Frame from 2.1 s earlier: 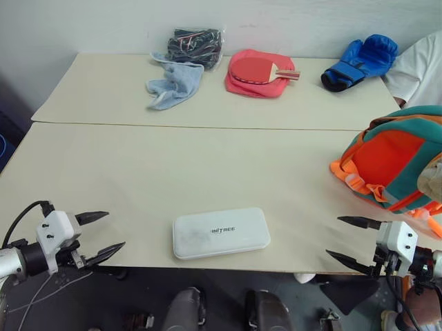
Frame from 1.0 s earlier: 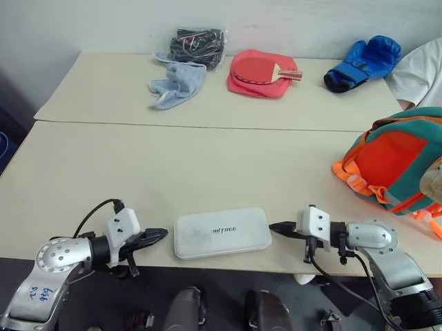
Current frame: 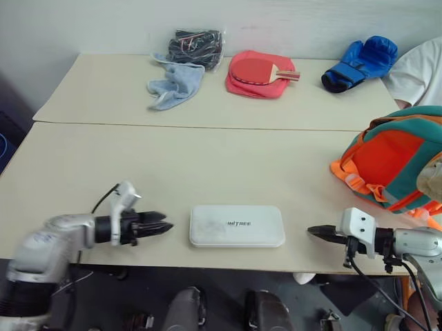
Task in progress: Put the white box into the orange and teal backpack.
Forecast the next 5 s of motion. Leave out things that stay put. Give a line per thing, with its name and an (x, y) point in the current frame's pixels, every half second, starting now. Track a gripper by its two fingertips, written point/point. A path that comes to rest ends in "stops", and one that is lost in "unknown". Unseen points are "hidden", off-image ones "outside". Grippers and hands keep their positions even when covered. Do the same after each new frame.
white box: (237, 226) (240, 226) (237, 224) (232, 214) (228, 183) (221, 179) (189, 150) (164, 145) (203, 134) (266, 143) hidden
orange and teal backpack: (401, 164) (403, 165) (403, 166) (402, 165) (403, 165) (397, 161) (369, 152) (287, 156) (288, 154) (294, 157) (289, 157)
tan plush keychain: (439, 179) (441, 181) (441, 182) (440, 181) (441, 181) (421, 167) (334, 119) (287, 160) (319, 154) (316, 163) (308, 168)
left gripper: (166, 217)/(174, 225) (175, 221)/(184, 212) (197, 225)/(206, 217) (213, 220)/(221, 216) (208, 192)/(214, 195) (202, 187)/(207, 190) (178, 158)/(184, 162) (153, 152)/(159, 158) (187, 140)/(193, 151) (245, 129)/(247, 151) (229, 121)/(228, 146)
right gripper: (307, 229)/(308, 231) (293, 226)/(294, 228) (285, 224)/(286, 230) (297, 223)/(293, 235) (382, 220)/(357, 238) (396, 186)/(371, 194) (291, 156)/(286, 159) (251, 205)/(246, 208) (269, 200)/(264, 203) (266, 204)/(261, 207) (263, 201)/(258, 203)

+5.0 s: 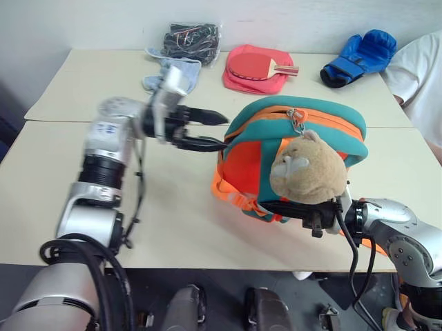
orange and teal backpack: (289, 157) (292, 156) (292, 152) (289, 143) (285, 136) (278, 138) (276, 138) (287, 141) stops
tan plush keychain: (308, 168) (304, 173) (293, 159) (273, 106) (251, 61) (222, 55) (215, 74) (249, 72) (234, 86) (219, 99) (204, 122)
left gripper: (229, 121)/(228, 146) (246, 127)/(238, 165) (294, 116)/(280, 161) (261, 77)/(257, 102) (229, 46)/(233, 54) (204, 49)/(204, 54) (196, 68)/(197, 76) (213, 59)/(218, 85) (210, 73)/(215, 94) (206, 87)/(211, 103) (202, 109)/(207, 121)
right gripper: (263, 201)/(258, 203) (261, 195)/(256, 197) (257, 188)/(252, 190) (260, 183)/(255, 184) (264, 178)/(258, 180) (269, 180)/(264, 182) (273, 179)/(267, 181) (272, 180)/(267, 181) stops

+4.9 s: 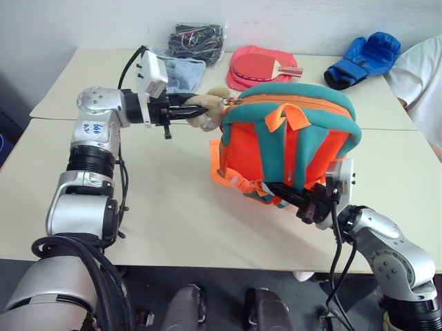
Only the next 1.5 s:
orange and teal backpack: (287, 141) (276, 148) (279, 141) (283, 148)
tan plush keychain: (207, 110) (195, 168) (191, 154) (202, 159)
left gripper: (204, 98)/(209, 110) (193, 154)/(199, 165) (186, 143)/(195, 157) (145, 191)/(154, 223)
right gripper: (270, 182)/(264, 183) (275, 184)/(270, 186) (270, 177)/(264, 178) (340, 194)/(327, 226)

